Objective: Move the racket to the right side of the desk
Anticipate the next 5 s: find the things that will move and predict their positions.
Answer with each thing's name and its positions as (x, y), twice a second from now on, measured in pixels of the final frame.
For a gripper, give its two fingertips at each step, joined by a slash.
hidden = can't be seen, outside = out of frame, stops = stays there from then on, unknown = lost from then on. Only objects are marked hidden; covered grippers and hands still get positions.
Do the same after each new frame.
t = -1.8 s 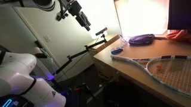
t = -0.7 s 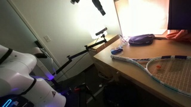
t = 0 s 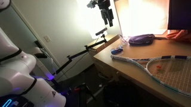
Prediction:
gripper: (111, 26)/(107, 25) (121, 30)/(115, 30) (129, 33)/(123, 33) (132, 33)/(125, 33) (131, 34)/(125, 33) (129, 41)/(126, 36) (127, 43)/(128, 36) (125, 48)/(128, 41) (119, 50)/(123, 44) (116, 53)/(121, 47) (116, 57)/(121, 52)

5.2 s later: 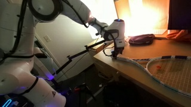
white and blue tennis racket: (161, 71) (161, 71) (163, 70) (166, 69) (169, 72) (169, 75) (167, 79) (165, 82) (163, 82) (165, 64) (169, 68)
gripper: (116, 59)/(121, 54) (118, 60)/(122, 56) (122, 56)/(124, 54) (125, 54)/(128, 52) (129, 56)/(131, 54) (129, 56)/(132, 54) (129, 57)/(131, 54) (123, 59)/(126, 57) (122, 59)/(124, 56) (124, 47)/(126, 44) (126, 47)/(128, 43)

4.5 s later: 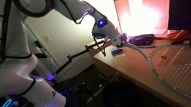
white and blue tennis racket: (166, 63) (170, 68) (174, 74) (177, 79) (175, 82) (174, 81) (176, 88) (177, 93) (177, 92) (176, 82) (176, 65)
gripper: (124, 47)/(126, 43) (126, 47)/(128, 44) (134, 52)/(137, 49) (141, 55)/(144, 51) (134, 65)/(136, 61) (133, 69)/(135, 66) (140, 78)/(142, 73) (145, 82)/(147, 77) (146, 83)/(148, 77) (149, 75)/(151, 69) (152, 64)/(154, 58)

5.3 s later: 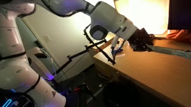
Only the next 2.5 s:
white and blue tennis racket: (176, 52) (176, 47) (175, 49) (171, 65) (170, 67) (170, 67)
gripper: (151, 51)/(152, 46) (150, 43)/(150, 38) (149, 43)/(150, 38) (145, 42)/(146, 31) (143, 42)/(144, 31) (142, 40)/(142, 30)

